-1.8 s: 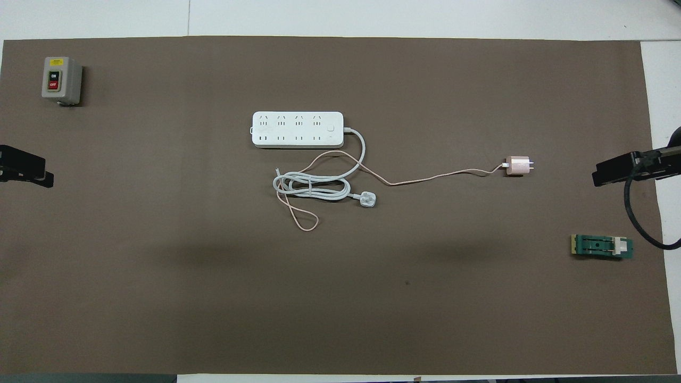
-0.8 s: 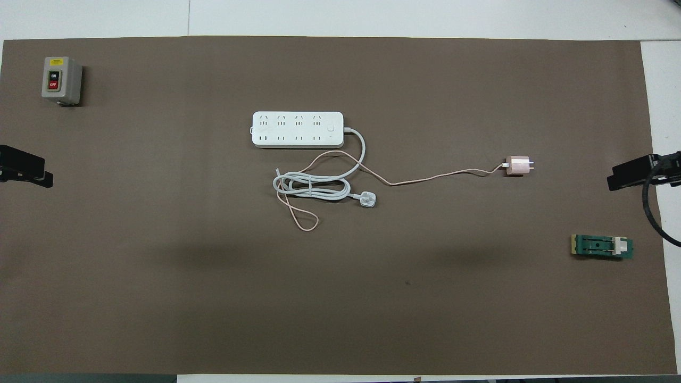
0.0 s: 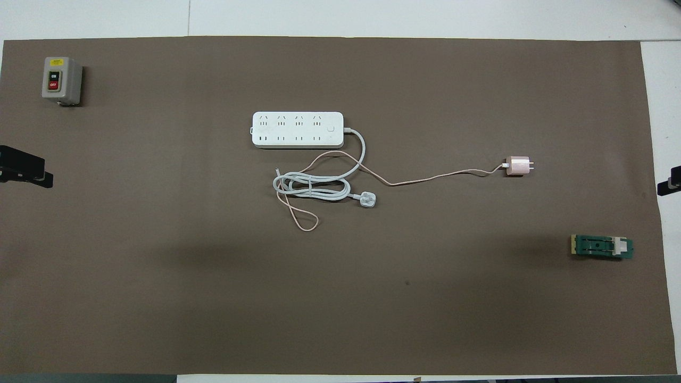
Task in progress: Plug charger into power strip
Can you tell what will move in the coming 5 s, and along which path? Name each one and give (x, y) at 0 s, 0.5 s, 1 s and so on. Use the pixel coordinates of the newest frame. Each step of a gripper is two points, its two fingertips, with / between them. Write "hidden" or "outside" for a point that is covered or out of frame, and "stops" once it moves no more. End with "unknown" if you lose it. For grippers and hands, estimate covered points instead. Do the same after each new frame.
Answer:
pink charger with cable: (518, 165) (518, 165) (518, 165) (518, 165) (518, 165) (518, 165) (518, 165) (516, 161) (503, 151) (474, 135) (404, 126)
robot's right gripper: outside/(663, 190) (645, 197)/(615, 163) (591, 187)/(574, 150) (552, 172)/(543, 133) (523, 171)/(515, 135) (521, 177)/(514, 141) (521, 178)/(514, 144) (515, 170)/(511, 152) (504, 163)/(500, 144) (476, 146)/(471, 126) (407, 137)/(404, 115)

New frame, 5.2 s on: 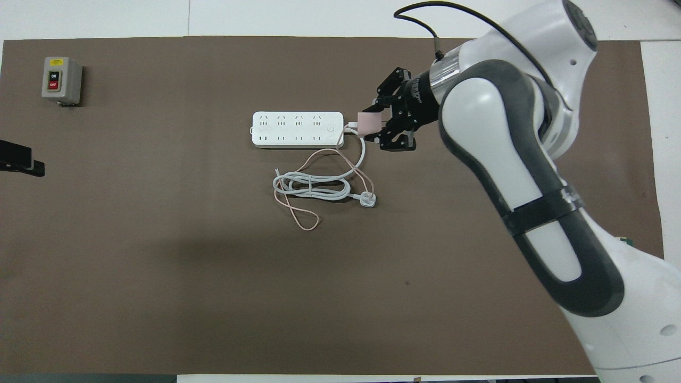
pink charger with cable: (369, 123) (288, 134) (281, 141) (279, 144) (277, 146) (275, 148) (275, 148) (275, 148) (275, 148) (266, 146) (244, 143)
robot's left gripper: (38, 170)/outside (73, 141)/(55, 161) (114, 125)/(121, 140) (171, 131)/(188, 147) (211, 127)/(225, 147) (246, 125)/(255, 145) (257, 133)/(264, 148) (265, 142)/(272, 155) (274, 148)/(276, 153) (272, 145)/(275, 150) (244, 144)/(245, 147)
robot's right gripper: (366, 138)/(365, 115) (287, 149)/(288, 125) (281, 155)/(282, 131) (279, 159)/(280, 135) (276, 162)/(276, 138) (276, 162)/(276, 138) (276, 162)/(276, 138) (276, 162)/(276, 138) (276, 162)/(276, 138) (275, 167)/(276, 131) (278, 169)/(279, 122)

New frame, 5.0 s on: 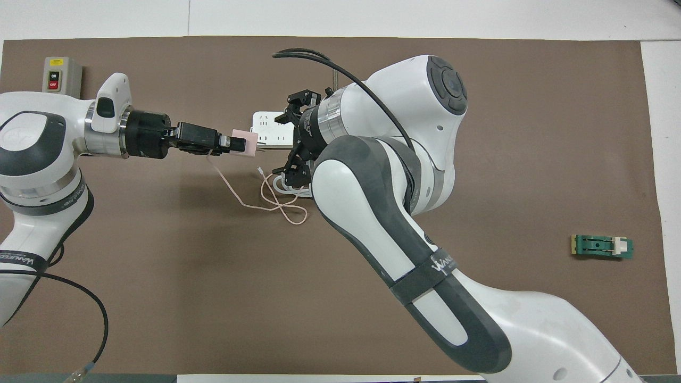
pink charger with cable: (244, 143) (228, 146) (222, 129) (243, 116) (248, 126) (248, 130) (255, 131) hidden hidden hidden hidden
robot's left gripper: (243, 144)/(244, 147) (227, 149)/(222, 148) (220, 135)/(213, 128) (240, 123)/(235, 110) (243, 135)/(241, 122) (243, 137)/(240, 124) (248, 136)/(246, 123) (254, 139)/(252, 127) stops
robot's right gripper: (278, 169)/(279, 122) (307, 151)/(311, 104) (393, 129)/(392, 77) (469, 127)/(451, 74) (548, 113)/(505, 79) (615, 99)/(557, 93) (664, 115)/(600, 119) (661, 141)/(599, 143) (658, 164)/(598, 165) (666, 164)/(604, 165) (671, 163)/(608, 165)

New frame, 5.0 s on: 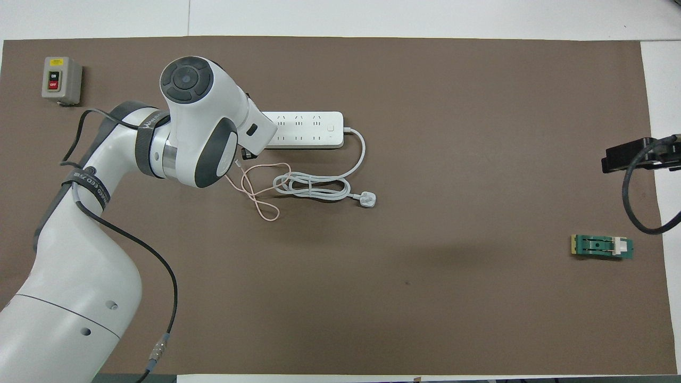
robot's left gripper: (258, 141)/(256, 129) (258, 141)/(256, 129) (258, 141)/(257, 129) (257, 141)/(258, 129) (246, 143)/(246, 125) (215, 128)/(208, 87) (171, 143)/(143, 107) (69, 156)/(15, 146) (55, 168)/outside (43, 174)/outside (34, 181)/outside

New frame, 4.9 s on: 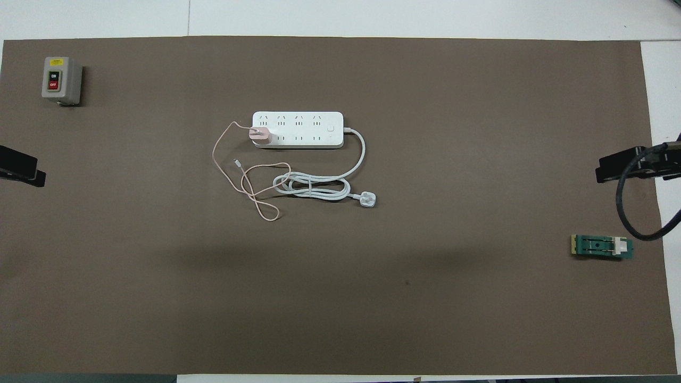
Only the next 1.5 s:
robot's left gripper: (37, 180)/outside (24, 181)/outside (45, 177)/outside (51, 176)/outside

